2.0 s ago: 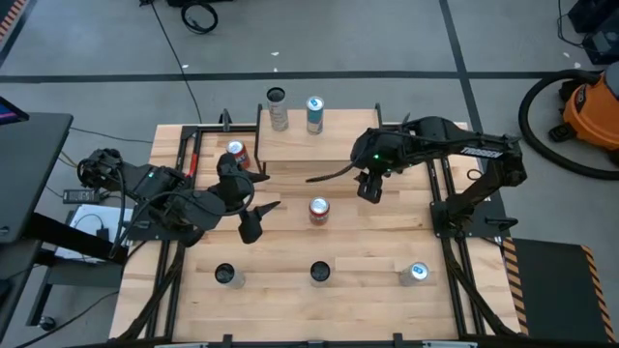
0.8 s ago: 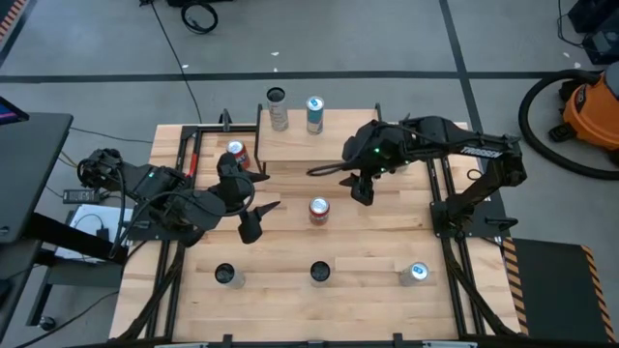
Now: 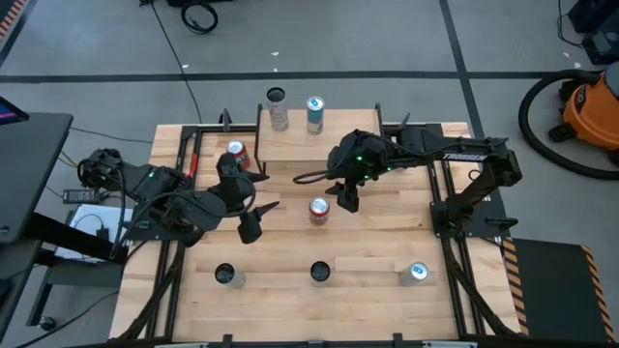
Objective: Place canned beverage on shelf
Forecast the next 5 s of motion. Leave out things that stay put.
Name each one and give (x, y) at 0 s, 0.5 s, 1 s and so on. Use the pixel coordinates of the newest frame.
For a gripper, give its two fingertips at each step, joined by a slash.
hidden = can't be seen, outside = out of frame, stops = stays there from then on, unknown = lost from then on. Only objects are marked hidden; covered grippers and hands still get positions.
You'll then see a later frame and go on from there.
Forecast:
robot's left gripper: (269, 177)/(279, 202) (269, 177)/(279, 202) (268, 186)/(279, 209) (268, 196)/(279, 217) (265, 198)/(277, 218) (264, 198)/(276, 218) (264, 197)/(277, 217) (265, 199)/(277, 219) stops
robot's right gripper: (325, 195)/(327, 181) (325, 193)/(326, 179) (332, 198)/(334, 184) (339, 203)/(341, 189) (339, 204)/(342, 191) (334, 210)/(336, 196) (333, 209)/(335, 193) (330, 206)/(333, 191) (327, 204)/(332, 188) (327, 198)/(332, 183) (323, 201)/(328, 186)

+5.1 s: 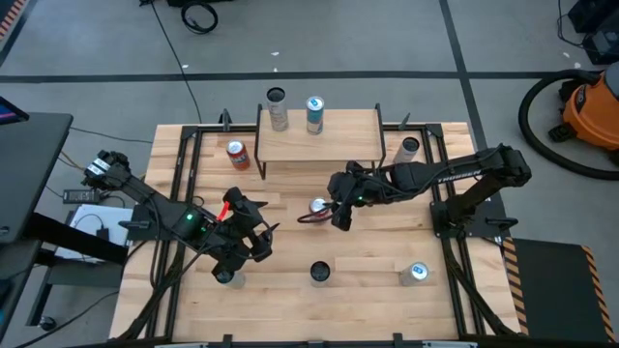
robot's right gripper: (323, 205)/(327, 190) (324, 209)/(331, 187) (324, 213)/(328, 187) (322, 214)/(325, 189) (321, 207)/(326, 181) (317, 210)/(324, 186) (315, 216)/(319, 192) (314, 216)/(317, 191) (313, 217)/(316, 193) (312, 219)/(315, 196) (311, 217)/(314, 198)

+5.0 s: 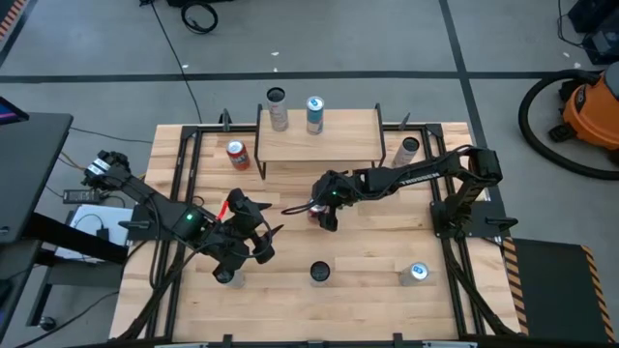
red soda can: (316, 211) (317, 210) (321, 205) (329, 185) (338, 156) (346, 136) (350, 123) (348, 119) stops
robot's right gripper: (311, 217)/(314, 197) (311, 216)/(315, 198) (316, 212)/(319, 193) (326, 191)/(330, 172) (334, 155)/(340, 136) (343, 130)/(350, 113) (346, 126)/(351, 111) (338, 120)/(343, 105) stops

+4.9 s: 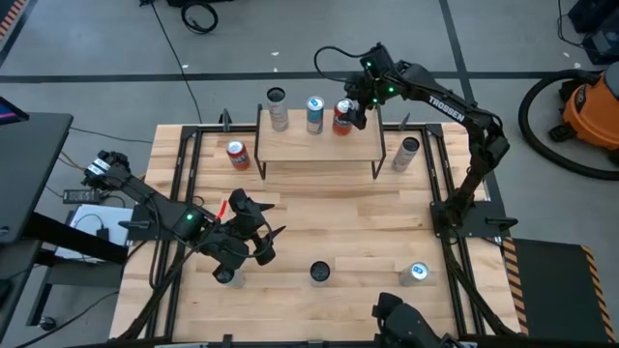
robot's right gripper: (337, 119)/(342, 102) (337, 119)/(341, 102) (337, 120)/(341, 100) (336, 118)/(340, 97) (343, 109)/(350, 88) (359, 111)/(370, 92) (383, 112)/(401, 95) (399, 123)/(419, 108) (400, 134)/(421, 122) (400, 144)/(421, 133) (395, 146)/(416, 136)

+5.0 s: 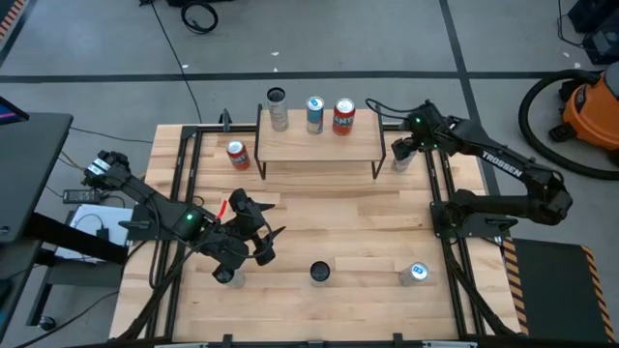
silver can with black lid: (405, 154) (405, 154) (405, 150) (405, 142) (405, 134) (408, 120) (402, 108) (389, 101) (377, 102) (372, 109) (368, 114)
robot's right gripper: (395, 146)/(416, 136) (395, 152)/(416, 143) (396, 152)/(412, 145) (397, 146)/(410, 139) (400, 131)/(414, 124) (408, 113)/(423, 107) (403, 98)/(418, 90) (384, 95)/(399, 86) (372, 94)/(385, 85) (367, 102)/(380, 93) (362, 106)/(375, 97)

